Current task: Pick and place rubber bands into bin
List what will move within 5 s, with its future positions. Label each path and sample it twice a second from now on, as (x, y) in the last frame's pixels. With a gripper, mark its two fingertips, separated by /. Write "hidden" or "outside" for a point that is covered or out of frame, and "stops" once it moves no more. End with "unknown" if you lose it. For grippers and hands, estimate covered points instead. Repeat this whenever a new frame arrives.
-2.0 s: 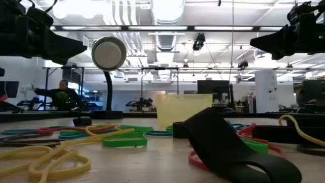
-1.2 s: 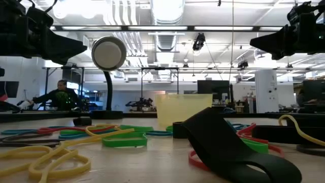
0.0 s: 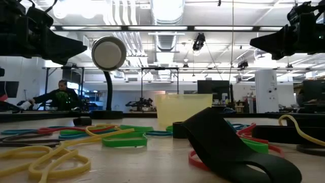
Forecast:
small black rubber band: (82, 121) (82, 121) (82, 121) (82, 121) (82, 121) (82, 121) (82, 121) (82, 121) (82, 121) (82, 121) (91, 114)
robot's left gripper: (86, 54)/(82, 51) (86, 54)/(82, 51) (86, 54)/(82, 51) (86, 52)/(82, 49) (84, 51)/(80, 48) (83, 56)/(78, 52) (92, 34)/(86, 29) (102, 60)/(95, 56) (98, 76)/(90, 75) (92, 106)/(82, 108) (87, 119)/(77, 123)
robot's right gripper: (250, 43)/(249, 44) (251, 41)/(250, 43) (257, 49)/(255, 51) (257, 49)/(255, 51) (257, 49)/(254, 51) (256, 47)/(254, 49) (256, 46)/(254, 48) (256, 51)/(254, 52) stops

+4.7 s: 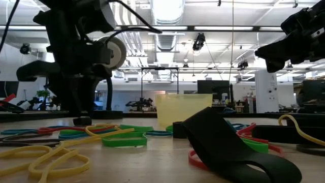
small black rubber band: (82, 121) (96, 109) (110, 97) (155, 61) (177, 74) (181, 87) (182, 93) hidden hidden hidden hidden
robot's left gripper: (89, 112)/(79, 115) (88, 118)/(82, 121) (105, 101)/(105, 101) (164, 53)/(164, 53) (179, 72)/(179, 72) (178, 81)/(180, 82) (173, 85)/(175, 87) (179, 75)/(180, 76) (150, 49)/(147, 49) (126, 60)/(121, 59) (113, 73)/(107, 74)
robot's right gripper: (257, 53)/(255, 55) (257, 53)/(255, 55) (257, 53)/(255, 54) (257, 53)/(255, 55) (256, 51)/(254, 53) (256, 51)/(254, 53) (256, 51)/(254, 53) (258, 53)/(256, 55) (270, 43)/(266, 46) outside/(255, 3) (273, 53)/(268, 55)

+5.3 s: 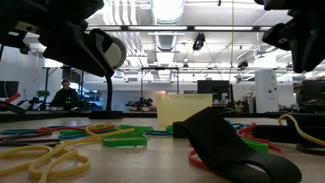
wide black rubber band: (306, 122) (306, 122) (306, 122) (306, 122) (302, 120) (279, 106) (237, 83) (212, 70) hidden hidden hidden
robot's left gripper: (112, 73)/(106, 73) (111, 73)/(106, 73) (112, 73)/(106, 73) (112, 73)/(107, 72) (114, 70)/(109, 69) (114, 70)/(109, 69) (114, 70)/(109, 69) (115, 69)/(109, 69) (115, 69)/(109, 69) (114, 70)/(109, 69) (122, 94)/(117, 96)
robot's right gripper: (302, 73)/(296, 74) (307, 108)/(303, 107) (306, 115)/(302, 114) (307, 121)/(303, 119) (310, 125)/(308, 125) (265, 94)/(265, 94) (238, 75)/(238, 75) (194, 67)/(194, 67) (186, 92)/(186, 91) (182, 85)/(183, 82) (200, 46)/(198, 45)

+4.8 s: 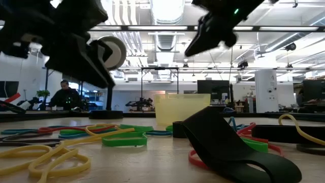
green rubber band: (136, 129) (136, 129) (135, 127) (134, 123) (136, 96) (123, 97) (116, 111) (118, 113) (119, 114) (119, 114) (122, 114)
thin blue rubber band: (145, 133) (145, 133) (144, 131) (144, 129) (140, 113) (129, 112) (125, 119) (127, 121) stops
robot's left gripper: (112, 86)/(107, 87) (132, 105)/(125, 108) (133, 126)/(127, 130) (129, 130)/(128, 130) (138, 82)/(138, 82) (124, 96)/(124, 96) (119, 101)/(119, 101) (119, 106)/(119, 106) stops
robot's right gripper: (187, 55)/(187, 53) (216, 48)/(213, 49) (224, 61)/(221, 61) (223, 61)/(221, 61) (227, 67)/(225, 67) stops

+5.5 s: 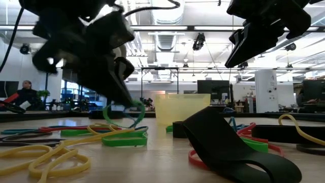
green rubber band: (124, 114) (136, 105) (147, 78) (144, 72) (135, 112) (142, 126) stops
thin blue rubber band: (129, 120) (139, 115) (146, 103) (142, 100) (141, 121) (142, 130) stops
robot's left gripper: (130, 103)/(130, 103) (134, 95)/(134, 95) (145, 81)/(145, 81) (146, 73)/(146, 73) (141, 79)/(137, 77) (135, 103)/(132, 103) (129, 128)/(126, 129) (131, 115)/(131, 115) (127, 122)/(127, 122) (128, 123)/(123, 124) (128, 123)/(123, 124)

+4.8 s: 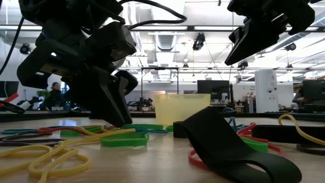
green rubber band: (141, 127) (142, 127) (143, 126) (144, 118) (154, 84) (168, 66) (171, 76) hidden hidden hidden hidden
robot's left gripper: (128, 123)/(123, 124) (130, 130)/(125, 132) (129, 130)/(128, 130) (137, 111)/(137, 111) (152, 69)/(152, 69) (171, 49)/(171, 49) (175, 79)/(175, 79) (176, 77)/(177, 80) (172, 61)/(173, 62) (170, 64)/(171, 65) (169, 65)/(170, 67)
robot's right gripper: (228, 64)/(227, 65) (227, 63)/(226, 64) (230, 66)/(228, 66) (234, 73)/(232, 73) (235, 75)/(233, 75) (231, 72)/(230, 73) (232, 73)/(230, 73) (234, 75)/(232, 75) (245, 74)/(241, 75) (240, 111)/(235, 110) (230, 130)/(226, 128)

